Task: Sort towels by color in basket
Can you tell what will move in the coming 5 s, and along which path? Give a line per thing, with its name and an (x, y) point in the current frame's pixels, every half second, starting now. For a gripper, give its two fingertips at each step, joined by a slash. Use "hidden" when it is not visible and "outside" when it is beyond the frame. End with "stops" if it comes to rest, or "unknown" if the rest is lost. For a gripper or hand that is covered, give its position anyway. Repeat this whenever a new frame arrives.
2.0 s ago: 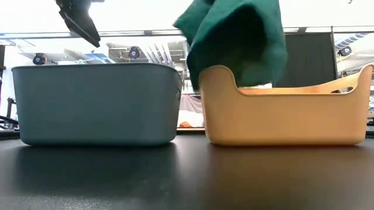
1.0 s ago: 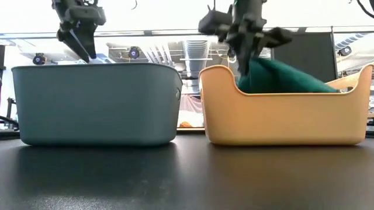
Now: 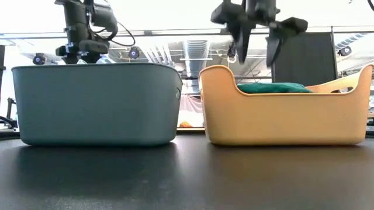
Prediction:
green towel: (276, 101) (276, 110) stops
green towel: hidden hidden hidden hidden hidden (194, 121) (195, 122) (195, 122) (207, 91) (218, 59) (238, 49)
left gripper: (79, 89)/(93, 85) (85, 107)/(102, 102) (93, 121)/(114, 117) (114, 127)/(126, 124) (163, 117)/(170, 113) (194, 114)/(201, 108) (153, 73)/(164, 69) (116, 61)/(125, 52) (116, 45)/(123, 34) (116, 29)/(122, 15) (116, 20)/(121, 6)
right gripper: (242, 64)/(269, 67) (241, 114)/(270, 116) (217, 20)/(238, 37) (226, 4)/(242, 22) (227, 24)/(243, 37) (226, 56)/(241, 62) (209, 105)/(225, 110) (189, 113)/(210, 118) (218, 69)/(233, 73) (247, 26)/(255, 27) (267, 16)/(271, 16)

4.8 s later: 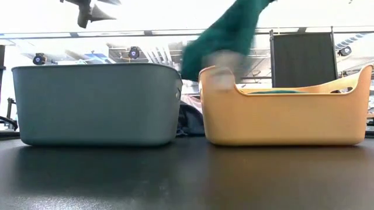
green towel: (225, 40) (257, 62) (288, 84) (302, 94) (303, 94) stops
navy blue towel: (185, 120) (185, 120) (185, 120) (185, 120) (185, 120) (185, 120) (185, 120) (180, 94) (208, 45) (232, 34) (253, 35)
left gripper: (116, 19)/(121, 4) (117, 22)/(121, 8) (118, 25)/(121, 12) (125, 43)/(132, 32) (136, 71)/(151, 62) (147, 99)/(169, 92) (163, 117)/(175, 112) (170, 70)/(176, 66) (213, 11)/(219, 11) (237, 0)/(242, 0) (253, 0)/(258, 0)
right gripper: (264, 0)/(269, 0) (270, 41)/(275, 41) (276, 82)/(282, 82) (271, 78)/(281, 83) (259, 44)/(274, 57) (247, 10)/(267, 31) outside outside outside outside outside

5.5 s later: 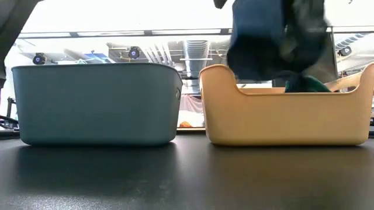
navy blue towel: (275, 36) (254, 60) (256, 84) (260, 86) (261, 85) (261, 85) (261, 85) (262, 85) (262, 85) hidden hidden
grey-blue basket: (97, 104) (97, 104) (97, 104) (97, 104) (97, 104) (97, 104) (103, 105) (111, 105) (119, 106) stops
left gripper: (270, 0)/(275, 0) (251, 37)/(255, 32) (223, 84)/(234, 80) (226, 84)/(237, 80) (180, 50)/(182, 37) (64, 40)/(70, 28) (70, 62)/(78, 52) (109, 90)/(119, 82) (149, 118)/(160, 112) outside outside
right gripper: outside outside outside outside (272, 10)/(285, 20) (242, 2)/(253, 18) outside outside outside outside (192, 156)/(244, 153)

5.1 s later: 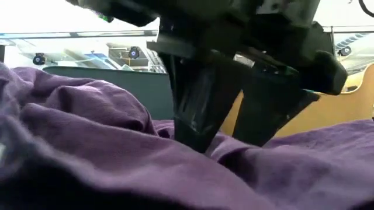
navy blue towel: hidden hidden (264, 85) (265, 90) (265, 98) hidden hidden hidden hidden hidden hidden
purple towel: (161, 152) (206, 90) (251, 28) (272, 46) (277, 71) (279, 75) (282, 77) (296, 88) (299, 85) stops
left gripper: outside outside (124, 83)/(131, 67) (119, 55)/(129, 60) (95, 23)/(125, 23) (80, 22)/(106, 23) (74, 10)/(101, 2) (72, 9)/(102, 0) (72, 8)/(98, 0) outside outside
right gripper: (192, 156)/(244, 153) (222, 78)/(251, 76) (252, 0)/(258, 0) (288, 0)/(293, 0) (304, 79)/(311, 79) (305, 79)/(325, 80) (257, 51)/(285, 58) (248, 106)/(281, 109) (247, 98)/(280, 102) (242, 85)/(274, 92) (236, 72)/(268, 82)

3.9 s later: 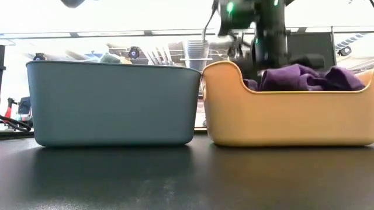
left gripper: (72, 8)/(98, 0) outside outside outside (54, 15)/(76, 0) (58, 23)/(76, 3) (54, 32)/(80, 11) (58, 33)/(82, 1) (62, 43)/(87, 10) (67, 49)/(87, 23) (87, 41)/(77, 25)
right gripper: (248, 100)/(282, 104) (243, 88)/(275, 94) (237, 75)/(269, 84) (231, 62)/(262, 75) (215, 0)/(231, 9) outside (208, 7)/(222, 0) (212, 15)/(227, 0) (207, 11)/(221, 1) (214, 18)/(225, 5) (236, 22)/(252, 7)

